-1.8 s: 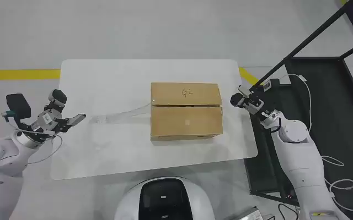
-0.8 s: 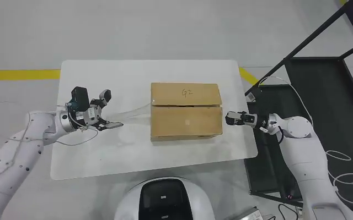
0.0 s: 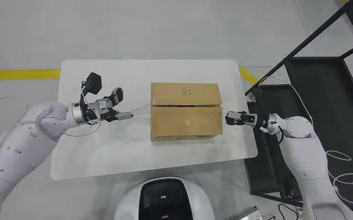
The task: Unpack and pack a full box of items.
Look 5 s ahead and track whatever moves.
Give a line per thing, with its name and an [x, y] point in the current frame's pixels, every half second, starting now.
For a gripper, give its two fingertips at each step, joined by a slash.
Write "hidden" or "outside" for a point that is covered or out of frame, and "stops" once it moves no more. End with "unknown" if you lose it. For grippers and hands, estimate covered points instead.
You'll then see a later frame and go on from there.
robot's left gripper: [126, 93]/[132, 118] [133, 89]/[127, 92] [133, 90]/[128, 91] [130, 99]/[122, 95] [130, 99]/[122, 95] [130, 99]/[122, 95] [132, 99]/[125, 95] [133, 101]/[127, 97] [137, 103]/[132, 99] [148, 106]/[142, 102] [157, 116]/[153, 103]
robot's right gripper: [229, 114]/[225, 117] [229, 114]/[225, 117] [227, 113]/[224, 117] [224, 109]/[220, 113] [226, 104]/[222, 109] [224, 108]/[216, 117] [221, 132]/[218, 138] [213, 148]/[215, 152] [212, 147]/[213, 152] [228, 138]/[222, 147] [249, 124]/[233, 137]

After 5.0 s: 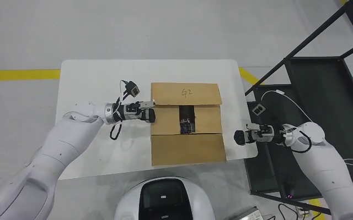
dark metal cylinder: hidden [178, 107] [178, 107] [178, 107] [178, 107] [179, 109] [180, 112] [180, 112] [180, 112] [177, 113] [175, 114]
robot's left gripper: [157, 116]/[153, 103] [161, 98]/[154, 83] [168, 79]/[168, 67] [169, 79]/[171, 68] [170, 68]/[177, 57] [156, 71]/[168, 57] [153, 74]/[165, 59] [144, 66]/[144, 52] [131, 79]/[126, 70] [125, 87]/[119, 77] [123, 95]/[116, 85]
robot's right gripper: [249, 124]/[233, 137] [251, 121]/[235, 135] [252, 116]/[235, 130] [252, 115]/[235, 129] [252, 115]/[235, 129] [252, 115]/[235, 129] [252, 115]/[235, 129] [244, 107]/[228, 119] [229, 92]/[223, 106] [219, 97]/[217, 110] [221, 93]/[218, 105]

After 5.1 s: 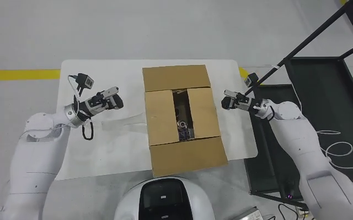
robot's left gripper: [124, 99]/[116, 89] [120, 113]/[107, 102] [114, 107]/[88, 83] [114, 107]/[88, 83] [114, 107]/[88, 83] [113, 103]/[90, 83] [119, 107]/[110, 92] [124, 103]/[115, 94] [110, 87]/[92, 77] [93, 81]/[61, 69] [85, 81]/[44, 66]
robot's right gripper: [226, 91]/[221, 101] [200, 111]/[200, 120] [194, 114]/[197, 122] [194, 114]/[197, 122] [194, 114]/[197, 122] [195, 113]/[197, 121] [184, 114]/[190, 121] [171, 115]/[181, 123] [160, 128]/[168, 135] [134, 139]/[144, 142] [133, 140]/[144, 141]

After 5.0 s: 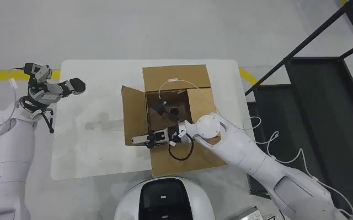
robot's left gripper: [85, 81]/[44, 66] [97, 84]/[63, 69] [117, 101]/[102, 83] [120, 96]/[102, 79] [141, 91]/[124, 73] [132, 100]/[124, 83] [138, 114]/[138, 99] [137, 104]/[134, 90] [154, 99]/[156, 87] [172, 102]/[181, 92] [173, 100]/[181, 89]
robot's right gripper: [133, 140]/[144, 141] [133, 138]/[144, 140] [132, 138]/[142, 141] [160, 128]/[161, 135] [178, 116]/[175, 122] [205, 112]/[195, 118] [205, 111]/[195, 118] [204, 113]/[195, 119] [212, 111]/[202, 117] [221, 110]/[213, 122] [217, 113]/[212, 124]

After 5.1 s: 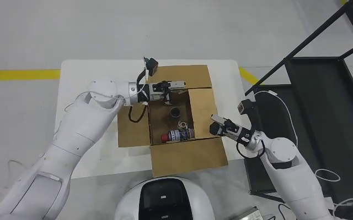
cardboard box: [180, 119] [180, 119] [182, 119] [183, 119] [184, 119] [185, 118] [185, 118] [179, 119] [172, 119] [165, 119] [165, 119]
dark metal cylinder: [175, 114] [175, 114] [175, 114] [176, 114] [177, 114] [177, 114] [177, 114] [173, 114] [166, 115] [159, 115] [159, 115]
spray can with red cap: [181, 135] [181, 135] [182, 135] [183, 135] [184, 135] [184, 134] [184, 134] [180, 136] [172, 136] [166, 136] [166, 136]
silver metal flange: [183, 125] [183, 125] [183, 126] [184, 126] [185, 126] [185, 125] [185, 125] [181, 126] [174, 126] [168, 126] [168, 126]
robot's left gripper: [176, 97]/[185, 83] [189, 94]/[202, 79] [191, 102]/[206, 91] [210, 98]/[220, 84] [208, 97]/[216, 84] [189, 89]/[189, 78] [158, 83]/[154, 73] [133, 84]/[124, 75] [126, 90]/[115, 83] [123, 97]/[111, 93] [105, 96]/[90, 90]
robot's right gripper: [213, 115]/[209, 125] [212, 124]/[208, 133] [200, 136]/[200, 144] [196, 141]/[196, 146] [222, 121]/[217, 123] [234, 96]/[232, 106] [230, 95]/[232, 106] [212, 102]/[216, 114] [199, 100]/[205, 111] [178, 109]/[194, 107] [155, 113]/[180, 104]

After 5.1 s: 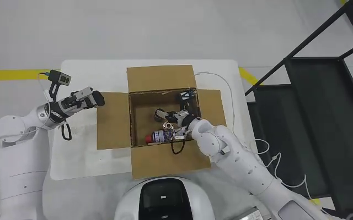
dark metal cylinder: [159, 115] [159, 115] [159, 115] [157, 116] [157, 116] [170, 113] [204, 102] [230, 97] [230, 101] [228, 104] [227, 104]
robot's left gripper: [105, 96]/[90, 90] [105, 96]/[90, 90] [105, 96]/[90, 90] [105, 96]/[90, 90] [79, 90]/[57, 79] [75, 91]/[53, 77] stops
robot's right gripper: [155, 113]/[180, 104] [152, 122]/[178, 109] [143, 124]/[167, 110] [148, 118]/[162, 111] [152, 115]/[159, 111] [159, 112]/[167, 107] [200, 99]/[208, 94] [229, 95]/[237, 93] [227, 97]/[234, 97] [222, 100]/[233, 100] [224, 88]/[253, 87]

